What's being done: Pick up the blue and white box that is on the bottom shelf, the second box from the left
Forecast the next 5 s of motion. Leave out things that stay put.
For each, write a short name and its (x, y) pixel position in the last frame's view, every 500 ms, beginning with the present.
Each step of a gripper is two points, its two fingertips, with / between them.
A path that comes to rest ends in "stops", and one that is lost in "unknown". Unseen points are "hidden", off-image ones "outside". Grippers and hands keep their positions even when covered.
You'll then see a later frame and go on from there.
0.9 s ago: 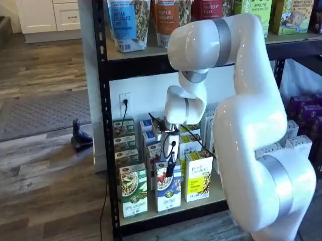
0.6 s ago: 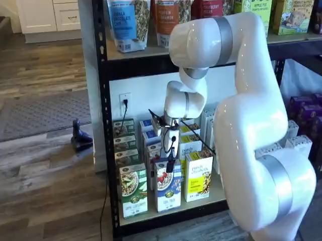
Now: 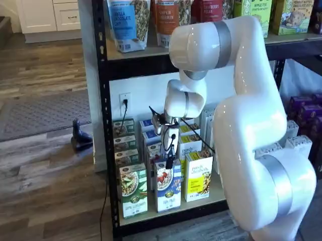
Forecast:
gripper: (169, 169)/(167, 158) (169, 170)/(166, 159) (167, 172)/(165, 162) (169, 175)/(165, 165) (171, 178)/(167, 167) (171, 179)/(167, 169) (170, 182)/(167, 172) (168, 183)/(166, 175) stops

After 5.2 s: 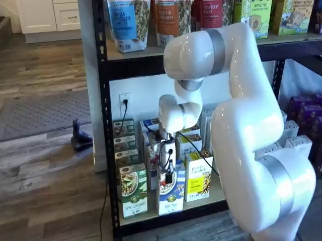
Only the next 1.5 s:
blue and white oatmeal box: (171, 188) (172, 189) (174, 189) (179, 189)
gripper: (169, 183)/(167, 176) (170, 183)/(168, 176) (172, 182)/(170, 175) (177, 181)/(175, 174)

